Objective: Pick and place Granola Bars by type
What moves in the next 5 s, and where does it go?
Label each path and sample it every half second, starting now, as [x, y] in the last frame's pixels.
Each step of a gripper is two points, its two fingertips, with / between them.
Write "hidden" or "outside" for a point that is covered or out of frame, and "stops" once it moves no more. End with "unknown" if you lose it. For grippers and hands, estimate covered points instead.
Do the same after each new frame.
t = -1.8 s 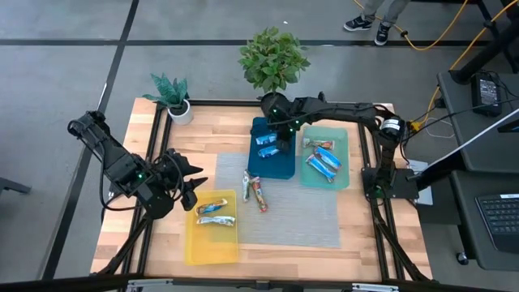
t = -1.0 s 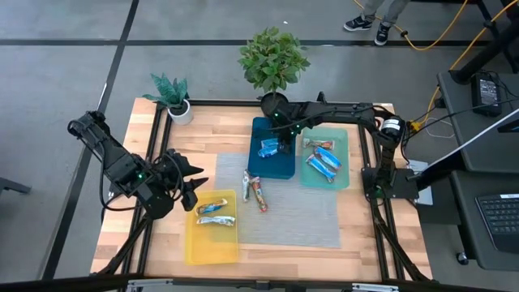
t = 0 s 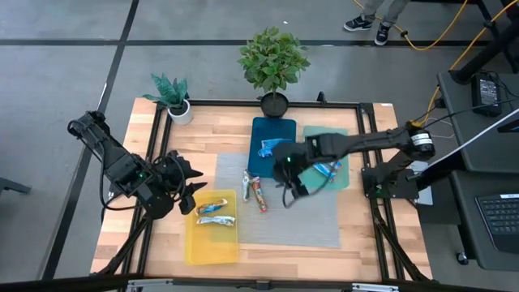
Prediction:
red-ended granola bar: [259, 195] [259, 195] [259, 195] [259, 195] [259, 195] [259, 195] [259, 198] [257, 190] [267, 177] [299, 154] [332, 135]
robot's right gripper: [276, 185]/[271, 176] [271, 199]/[271, 189] [261, 203]/[268, 190] [257, 201]/[267, 191] [259, 202]/[268, 192] [261, 199]/[264, 196] [266, 208]/[267, 206] [263, 198]/[263, 196] [266, 185]/[266, 184] [296, 161]/[297, 159] [337, 146]/[338, 145]

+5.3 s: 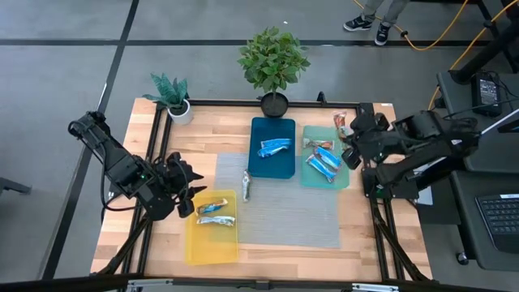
red-ended granola bar: [344, 132] [334, 140] [324, 147] [317, 155] [315, 162] [313, 167] stops
robot's right gripper: [344, 140]/[344, 140] [345, 136]/[346, 135] [331, 157]/[331, 157] [320, 165]/[321, 165] [317, 169]/[317, 169] [315, 171]/[317, 169] [298, 165]/[300, 156] [277, 165]/[274, 153] [268, 185]/[257, 171] [258, 196]/[246, 185] [255, 198]/[244, 189]

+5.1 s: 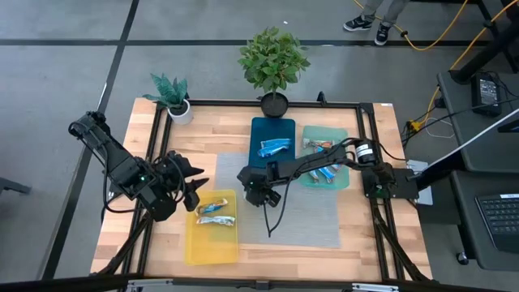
silver and orange granola bar: [246, 186] hidden [242, 153] [247, 153] [242, 154] [235, 155] [234, 157] [234, 162] [221, 174] [204, 189] [200, 198]
robot's left gripper: [205, 171]/[209, 179] [205, 171]/[209, 179] [204, 172]/[209, 179] [209, 172]/[212, 180] [227, 166]/[232, 178] [235, 148]/[244, 167] [238, 147]/[245, 160] [242, 154]/[242, 155] [237, 159]/[237, 160] [207, 175]/[207, 176] [210, 196]/[210, 197]
robot's right gripper: [254, 198]/[245, 190] [247, 191]/[246, 190] [234, 166]/[234, 165] [253, 149]/[253, 148] [241, 155]/[241, 154] [236, 155]/[236, 154] [235, 156]/[235, 154] [236, 162]/[236, 160] [257, 158]/[257, 139] [307, 127]/[313, 110] [322, 123]/[327, 110]

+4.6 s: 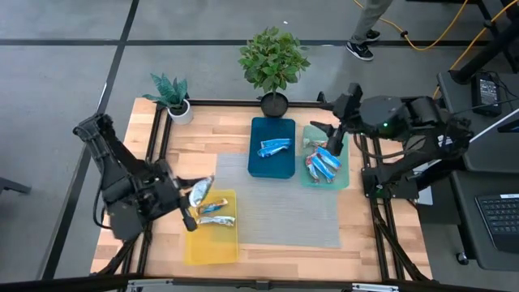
silver and orange granola bar: [200, 191] [200, 200] [212, 217] [215, 228] stops
robot's left gripper: [210, 177]/[211, 178] [200, 197]/[201, 198] [201, 215]/[202, 216] [205, 232]/[205, 233] [204, 229]/[205, 233] [203, 212]/[205, 221] [219, 182]/[220, 186] [240, 175]/[240, 175] [222, 158]/[222, 158] [206, 154]/[206, 154] [205, 157]/[205, 157]
robot's right gripper: [310, 123]/[317, 108] [323, 122]/[329, 110] [324, 118]/[329, 106] [327, 117]/[332, 104] [328, 117]/[333, 104] [328, 117]/[333, 104] [330, 110]/[336, 98] [331, 110]/[337, 97] stops

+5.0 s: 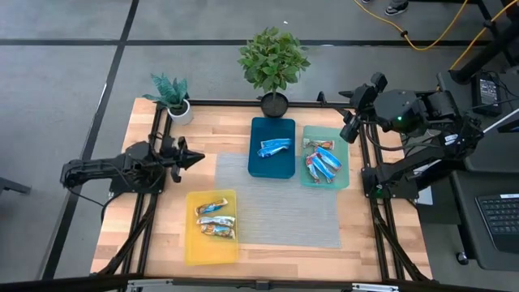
robot's right gripper: [332, 106]/[339, 94] [333, 108]/[340, 96] [333, 108]/[340, 96] [333, 108]/[340, 96] [324, 128]/[324, 127] [358, 144]/[358, 143] [338, 161]/[338, 161] [326, 168]/[326, 168] stops

